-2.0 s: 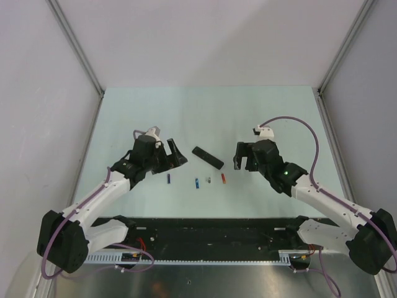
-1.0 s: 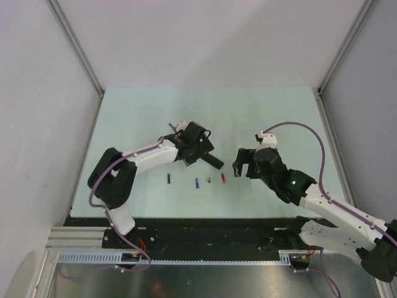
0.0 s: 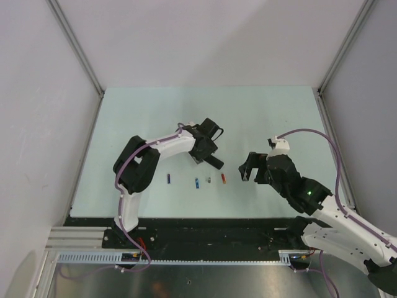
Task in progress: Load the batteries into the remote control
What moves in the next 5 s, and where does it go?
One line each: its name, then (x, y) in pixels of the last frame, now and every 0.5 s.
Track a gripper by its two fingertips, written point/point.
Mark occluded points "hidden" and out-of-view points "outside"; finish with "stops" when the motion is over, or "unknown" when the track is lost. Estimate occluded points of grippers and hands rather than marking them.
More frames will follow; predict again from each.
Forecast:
black remote control: (208, 158) (206, 156) (201, 153) (201, 153) (201, 153) (199, 154) (197, 155) (195, 155) (198, 142) (204, 146) (206, 143)
robot's left gripper: (202, 161)/(212, 153) (203, 156)/(207, 154) (187, 157)/(201, 151) (185, 158)/(204, 153) (193, 156)/(207, 150) (192, 158)/(203, 153) (190, 157)/(201, 152) (190, 155)/(197, 152) (194, 140)/(202, 138) (202, 144)/(209, 144) (205, 141)/(210, 141)
robot's right gripper: (240, 168)/(261, 168) (240, 168)/(261, 168) (240, 168)/(261, 168) (240, 169)/(260, 169) (240, 169)/(261, 170) (240, 169)/(261, 170) (240, 171)/(261, 171) (240, 171)/(260, 171) (232, 170)/(251, 170) (215, 167)/(230, 163) (206, 167)/(224, 163)

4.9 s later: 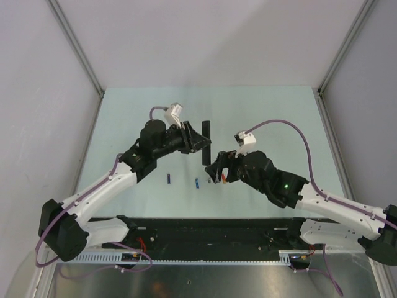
black remote control: (206, 143) (208, 143) (208, 144) (211, 148) (215, 144) (213, 144) (213, 145) (213, 145) (213, 146) (203, 151) (199, 151)
robot's left gripper: (204, 141)/(210, 141) (207, 142)/(212, 142) (206, 142)/(212, 142) (199, 139)/(213, 138) (196, 141)/(210, 140) (202, 144)/(216, 142) (216, 138)/(222, 137) (217, 138)/(223, 137) (213, 135)/(220, 134) (202, 135)/(206, 135) (203, 138)/(206, 140)
robot's right gripper: (206, 168)/(223, 163) (205, 163)/(218, 160) (207, 160)/(210, 159) (212, 165)/(213, 164) (221, 162)/(222, 161) (220, 162)/(222, 161) (221, 163)/(223, 162) (216, 167)/(227, 162) (213, 168)/(234, 159) (220, 157)/(236, 153) (212, 158)/(216, 158)

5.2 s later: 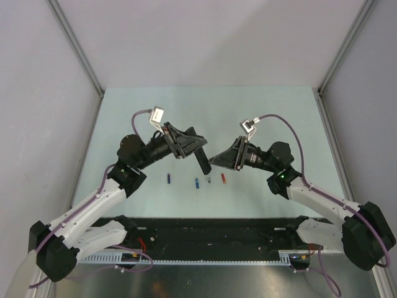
black remote control: (199, 151) (197, 154) (196, 161) (196, 163) (197, 165) (200, 162) (203, 161) (204, 157) (206, 154) stops
black battery cover: (205, 166) (203, 170) (204, 177) (204, 179) (204, 181) (206, 179) (208, 177) (209, 173) (211, 168) stops
robot's left gripper: (204, 137)/(206, 139) (205, 138)/(207, 140) (206, 140)/(207, 141) (209, 143)/(209, 144) (210, 146)/(210, 146) (205, 148)/(210, 151) (204, 153)/(206, 154) (207, 150)/(207, 150) (210, 147)/(210, 147) stops
robot's right gripper: (209, 160)/(209, 160) (203, 164)/(201, 164) (203, 168)/(203, 168) (201, 172)/(201, 171) (196, 176)/(196, 176) (201, 174)/(201, 174) (202, 172)/(202, 172) (201, 167)/(202, 167) (205, 160)/(205, 162) (206, 155)/(209, 159) (207, 149)/(219, 152)

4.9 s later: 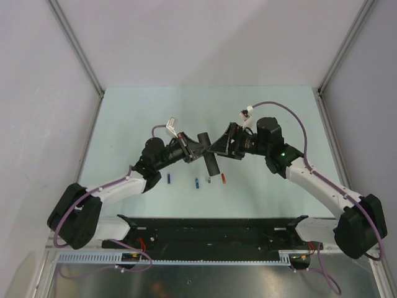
black remote control: (208, 154) (208, 150) (207, 152) (207, 153) (207, 153) (207, 153) (207, 153) (202, 149) (196, 143) (186, 147) (184, 162)
black battery cover: (213, 168) (213, 165) (212, 167) (212, 168) (212, 168) (212, 168) (212, 168) (217, 165) (224, 162) hidden (252, 158)
robot's left gripper: (212, 148)/(212, 148) (210, 144)/(211, 143) (210, 145)/(210, 145) (210, 145)/(210, 145) (210, 146)/(210, 145) (210, 146)/(210, 145) (209, 145)/(210, 145) (208, 144)/(209, 144) (201, 137)/(202, 136) (189, 142)/(190, 142) (188, 157)/(188, 157)
robot's right gripper: (208, 149)/(217, 153) (209, 163)/(225, 160) (209, 167)/(226, 164) (209, 168)/(220, 165) (208, 168)/(218, 165) (209, 168)/(217, 166) (208, 168)/(216, 166) (208, 168)/(215, 166) (211, 173)/(219, 170) (241, 160)/(249, 159) (248, 158)/(256, 158)

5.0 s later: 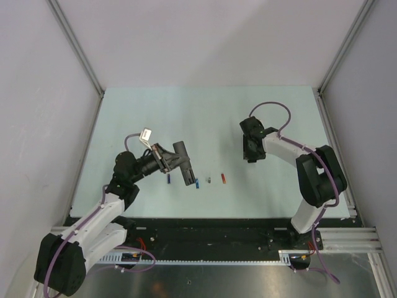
robot's right gripper: (248, 158)/(256, 158) (249, 160)/(257, 160) (246, 158)/(258, 157) (239, 161)/(252, 160) (223, 175)/(232, 172) (210, 184)/(219, 179) (206, 179)/(214, 175) (205, 177)/(212, 174) (207, 177)/(213, 175) (209, 177)/(211, 176) (213, 169)/(215, 169)

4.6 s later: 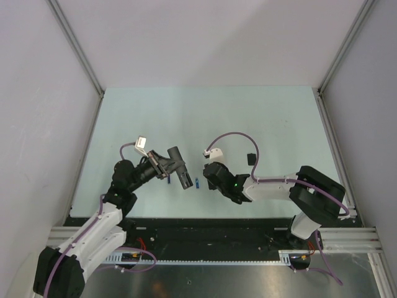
black remote control: (180, 168) (185, 163) (191, 159) (195, 161) (198, 162) (200, 163) (204, 161) (207, 160) stops
black and silver battery: hidden hidden (212, 178) (208, 177) (204, 176) (204, 176) (208, 175) (210, 174) stops
robot's left gripper: (183, 161)/(183, 161) (184, 162)/(184, 162) (194, 153)/(195, 153) (200, 157)/(201, 156) (202, 157)/(203, 157) (204, 157)/(204, 157) (207, 153)/(207, 153) (211, 154)/(212, 154) stops
robot's right gripper: (209, 177)/(210, 176) (214, 163)/(215, 163) (211, 173)/(212, 173) (203, 175)/(205, 174) (202, 170)/(204, 170) (202, 170)/(204, 170) (206, 169)/(207, 168) stops

